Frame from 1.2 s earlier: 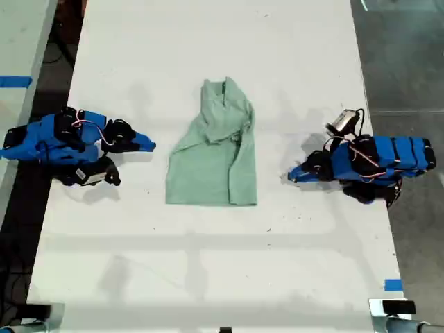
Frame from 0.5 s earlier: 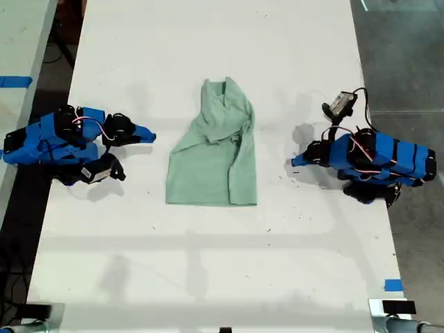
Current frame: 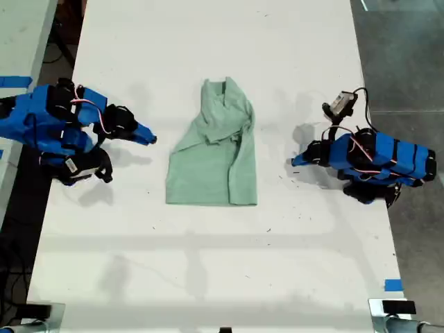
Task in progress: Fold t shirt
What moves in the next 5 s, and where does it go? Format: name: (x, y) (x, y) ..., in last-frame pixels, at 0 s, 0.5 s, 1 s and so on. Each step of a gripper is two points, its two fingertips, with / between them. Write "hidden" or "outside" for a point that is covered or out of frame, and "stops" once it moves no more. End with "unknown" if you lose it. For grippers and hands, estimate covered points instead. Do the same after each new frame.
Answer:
left gripper: (156, 139)/(152, 144) (175, 168)/(160, 167) (172, 171)/(160, 167) (180, 171)/(166, 167) (184, 172)/(168, 168) (187, 173)/(169, 170) (186, 169)/(175, 167) (185, 164)/(181, 164) (211, 169)/(201, 169) (236, 174)/(221, 173) (199, 152)/(190, 154)

